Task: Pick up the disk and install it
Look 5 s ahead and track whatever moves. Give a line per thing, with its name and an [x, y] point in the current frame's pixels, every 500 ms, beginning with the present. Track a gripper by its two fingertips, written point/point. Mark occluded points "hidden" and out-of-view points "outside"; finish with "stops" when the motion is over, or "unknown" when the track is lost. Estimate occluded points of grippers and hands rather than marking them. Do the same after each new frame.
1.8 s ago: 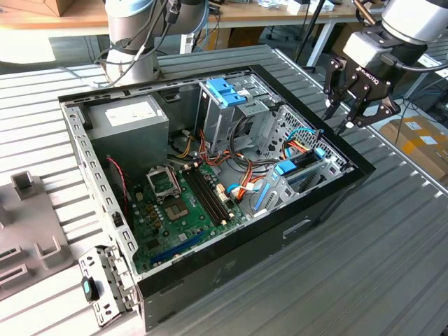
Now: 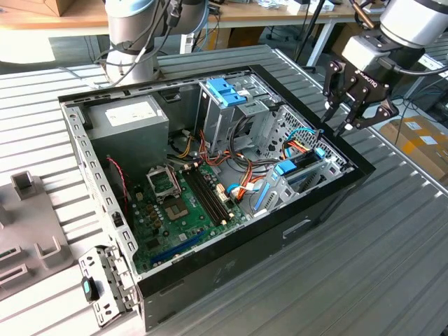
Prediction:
gripper: [328, 121]/[340, 133] [327, 121]/[339, 133] [324, 123]/[336, 135] [317, 126]/[329, 138] [316, 127]/[327, 140] [316, 127]/[327, 140] [316, 128]/[326, 139] [320, 133]/[322, 135] stops

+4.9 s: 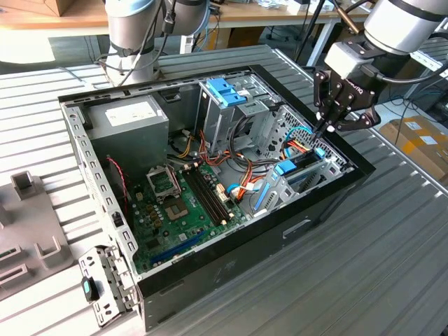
blue SATA cable: [300, 131] [298, 132] [297, 134] [296, 135] [295, 137] [293, 138] [292, 139] stops
gripper: [319, 133]/[322, 135] [316, 135]/[319, 137] [316, 138]/[318, 140] [314, 140]/[316, 142] [311, 142]/[313, 144] [308, 143]/[310, 145] [307, 143]/[309, 146] [307, 143]/[309, 146] [306, 144]/[308, 146] [302, 145]/[304, 148] [302, 145]/[304, 148]

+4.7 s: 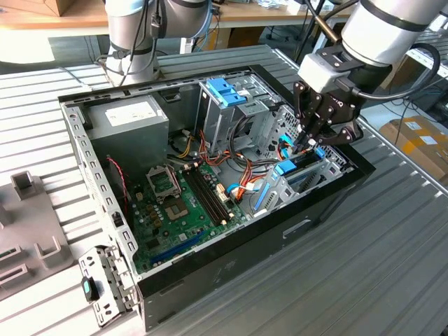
blue SATA cable: [288, 141] [290, 140] [292, 139] [294, 138] [295, 138] [291, 139] [289, 138] [288, 136] [291, 134] stops
gripper: [302, 145]/[304, 148] [303, 145]/[306, 147] [307, 143]/[310, 146] [311, 142]/[313, 144] [311, 142]/[313, 144] [305, 144]/[307, 146] [302, 143]/[304, 145] [299, 139]/[301, 141] [304, 136]/[307, 139] [308, 134]/[310, 137] [308, 134]/[310, 137]

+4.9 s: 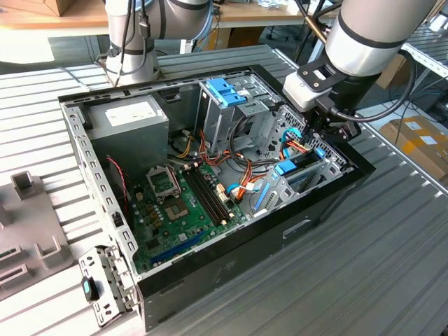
blue SATA cable: [293, 132] [294, 134] [294, 136] [294, 138] [294, 140] stops
gripper: [308, 134]/[310, 137] [309, 136]/[311, 138] [310, 139]/[312, 142] [310, 142]/[312, 144] [310, 144]/[312, 147] [309, 144]/[311, 147] [308, 145]/[310, 147] [308, 146]/[310, 148] [307, 147]/[309, 150] stops

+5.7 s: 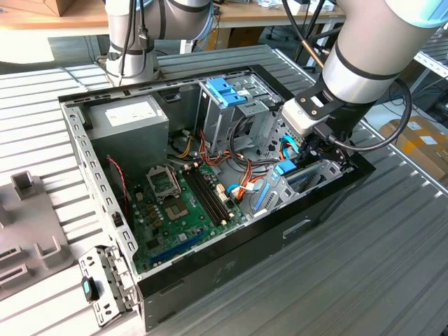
gripper: [305, 150]/[308, 152] [305, 150]/[308, 153] [306, 145]/[311, 151] [308, 141]/[314, 147] [309, 140]/[314, 146] [311, 143]/[311, 144] [309, 145]/[309, 145] [302, 149]/[302, 149] [295, 152]/[296, 153] [288, 156]/[288, 156] [280, 159]/[280, 159]

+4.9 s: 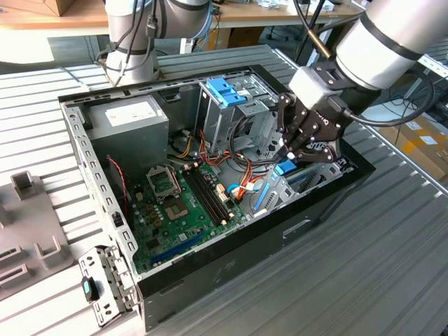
gripper: [281, 159]/[281, 159] [276, 160]/[276, 161] [275, 161]/[276, 161] [280, 160]/[280, 160] [284, 158]/[285, 158] [286, 157]/[286, 158] [298, 153]/[298, 153] [302, 152]/[302, 152] [301, 154]/[301, 155] [301, 154]/[301, 154] [305, 148]/[305, 148]

